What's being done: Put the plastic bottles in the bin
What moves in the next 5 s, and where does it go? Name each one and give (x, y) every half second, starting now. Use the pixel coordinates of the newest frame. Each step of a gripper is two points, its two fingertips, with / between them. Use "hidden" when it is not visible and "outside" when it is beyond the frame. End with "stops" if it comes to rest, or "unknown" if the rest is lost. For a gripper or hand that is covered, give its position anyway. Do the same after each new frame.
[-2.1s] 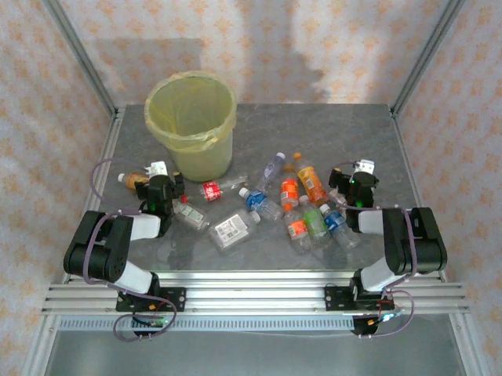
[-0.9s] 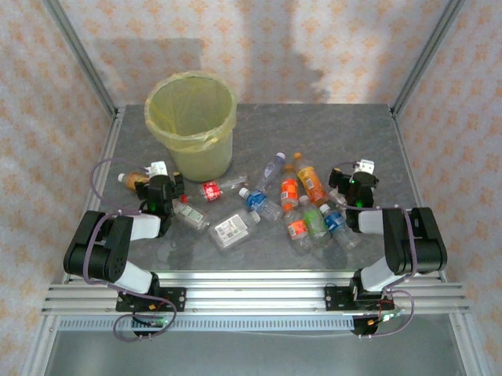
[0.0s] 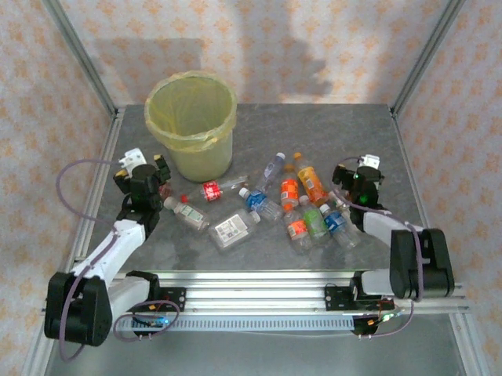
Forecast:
amber tea bottle with red label: (147, 186) (147, 186) (147, 186) (147, 186) (147, 186) (142, 180) (124, 158) (122, 125) (164, 94) (186, 89) (195, 100)
robot's left gripper: (125, 170)/(154, 158) (108, 183)/(131, 162) (124, 193)/(142, 171) (133, 198)/(149, 176) (138, 198)/(152, 178) (138, 191)/(147, 178) (109, 167)/(120, 152) (106, 123)/(122, 108) (154, 87)/(174, 79) (178, 77)/(197, 73) (188, 94)/(206, 93)
robot's right gripper: (343, 167)/(370, 173) (350, 163)/(378, 171) (345, 165)/(374, 171) (348, 163)/(378, 170) (348, 162)/(378, 170) (349, 158)/(378, 167) (352, 155)/(381, 167) (356, 155)/(383, 170) (359, 154)/(385, 171) (363, 158)/(388, 177) (365, 159)/(390, 179)

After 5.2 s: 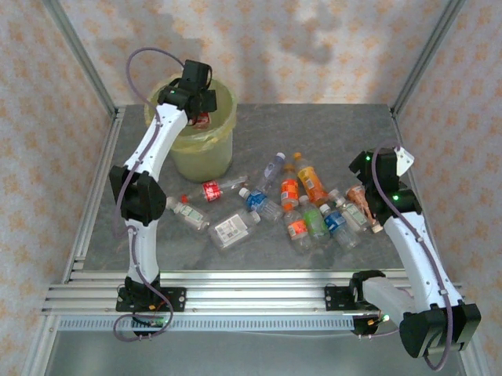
amber tea bottle with red label: (199, 105) (199, 112) (199, 121) (199, 136) stops
clear bottle with white and green label: (189, 215) (189, 215) (189, 215) (189, 215) (189, 215) (189, 215) (188, 215) (186, 217) (183, 218) (180, 219) (176, 216)
robot's left gripper: (190, 101)/(207, 100) (191, 113)/(208, 113) (187, 117)/(211, 117) (181, 109)/(210, 107) (148, 93)/(182, 84) (128, 163)/(155, 143) (151, 215)/(172, 194) (169, 221)/(188, 201) (176, 226)/(195, 207) (176, 229)/(193, 212) (174, 227)/(186, 216)
robot's right gripper: (365, 160)/(391, 181) (365, 165)/(389, 185) (365, 166)/(390, 186) (365, 166)/(390, 186) (366, 165)/(390, 186) (365, 165)/(389, 186) (363, 167)/(387, 188) (360, 167)/(384, 187) stops

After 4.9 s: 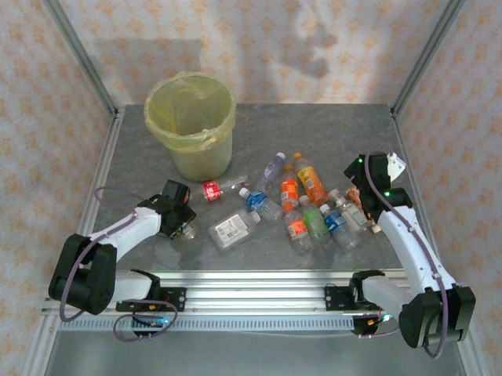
clear bottle with white and green label: (178, 219) (166, 205) (141, 180) (130, 143) (156, 94) (177, 84) (187, 101) (193, 116) (196, 127) (197, 134) (197, 139)
robot's left gripper: (176, 228)/(188, 216) (159, 213)/(172, 201) (134, 187)/(148, 174) (117, 155)/(133, 143) (144, 94)/(162, 86) (179, 82)/(196, 78) (185, 105)/(201, 102) (188, 119)/(203, 117) (194, 134)/(208, 132) (193, 137)/(211, 135) (191, 127)/(213, 124)

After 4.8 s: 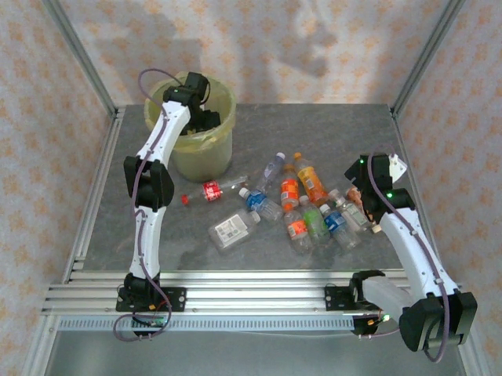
wide square clear bottle with white label: (234, 229) (234, 229) (234, 229) (234, 229) (234, 229) (233, 229) (233, 229) (232, 229) (231, 228) (232, 219) (242, 185)
robot's left gripper: (191, 131)/(213, 128) (183, 111)/(208, 107) (181, 117)/(210, 116) (207, 168)/(236, 184) (226, 203)/(244, 228) (227, 214)/(243, 239) (223, 213)/(239, 237) (222, 215)/(239, 237) (220, 218)/(237, 239) (222, 217)/(237, 235) (233, 185)/(252, 201)

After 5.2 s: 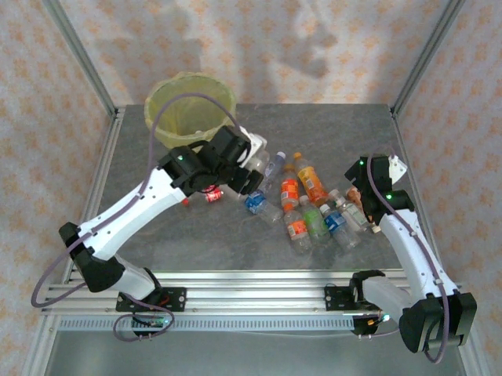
wide square clear bottle with white label: (246, 171) (214, 92) (190, 86) (192, 102) (191, 117) (192, 125) (192, 129) stops
water bottle with blue label: (261, 207) (256, 211) (251, 216) stops
robot's left gripper: (233, 161)/(255, 177) (201, 92)/(230, 99) (172, 86)/(198, 88) (172, 103)/(197, 106) (167, 116)/(190, 122) (164, 122)/(192, 130) (165, 117)/(194, 123) (158, 100)/(191, 99) (150, 124)/(182, 114) (141, 141)/(169, 124) (138, 141)/(166, 124)
robot's right gripper: (360, 170)/(384, 191) (360, 170)/(383, 191) (360, 170)/(383, 191) (360, 170)/(383, 191) (360, 170)/(383, 191) (360, 170)/(383, 191) (355, 171)/(379, 190) (338, 165)/(365, 179) (279, 184)/(310, 180) (253, 218)/(277, 205) (249, 228)/(270, 214)

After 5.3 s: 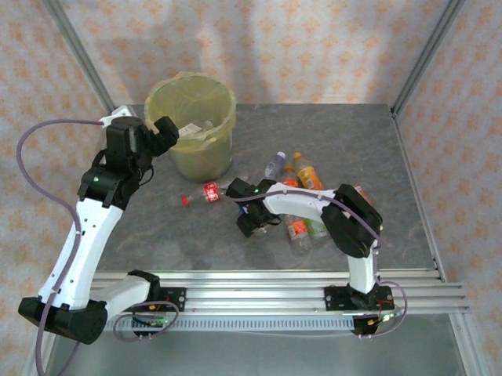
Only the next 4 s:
water bottle with blue label: (251, 214) (248, 205) (241, 171) (236, 159) (235, 158) (221, 136) (205, 109) (187, 102) (187, 115)
robot's left gripper: (138, 141)/(166, 124) (140, 141)/(168, 124) (186, 137)/(211, 128) (219, 129)/(237, 126) (227, 130)/(237, 128) (227, 124)/(231, 123) (195, 77)/(202, 77) (173, 63)/(180, 63) (186, 93)/(192, 94)
robot's right gripper: (250, 229)/(266, 216) (250, 222)/(260, 215) (238, 184)/(250, 177) (230, 174)/(242, 166) (228, 174)/(240, 166) (223, 174)/(246, 160) (241, 160)/(271, 151) (306, 142)/(338, 150) (345, 171)/(375, 186)

